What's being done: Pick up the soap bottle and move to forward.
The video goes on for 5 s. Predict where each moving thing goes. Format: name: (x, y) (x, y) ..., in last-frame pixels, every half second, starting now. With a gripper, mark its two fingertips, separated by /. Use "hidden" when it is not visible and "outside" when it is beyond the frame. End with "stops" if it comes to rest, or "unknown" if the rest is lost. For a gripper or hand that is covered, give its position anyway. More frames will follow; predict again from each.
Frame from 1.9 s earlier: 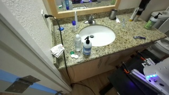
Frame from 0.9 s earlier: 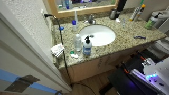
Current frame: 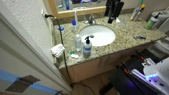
black robot gripper: (109, 23)/(106, 15) (104, 28)/(99, 18) (94, 36)/(91, 26) (93, 39)/(89, 29) (91, 41)/(88, 31) (90, 42)/(87, 32) (90, 42)/(87, 32) (91, 42)/(88, 32) (91, 45)/(88, 35) (90, 45)/(87, 37) (89, 44)/(87, 39)

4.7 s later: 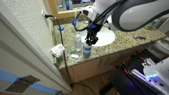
blue-labelled soap pump bottle: (87, 47) (87, 47) (87, 47) (88, 37) (97, 22) (102, 12) (102, 6) (103, 2) (103, 5) (103, 8) (102, 12)
black robot gripper: (90, 45)/(87, 38) (89, 44)/(87, 39) (88, 43)/(87, 41) (90, 32)/(89, 30) (100, 13)/(99, 11) outside outside outside outside (105, 3)/(104, 2) (103, 8)/(102, 6)

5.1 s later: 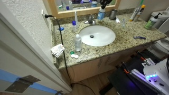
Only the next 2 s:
black robot gripper: (103, 8)/(102, 7) (102, 10)/(101, 9) (102, 11)/(101, 10) outside outside

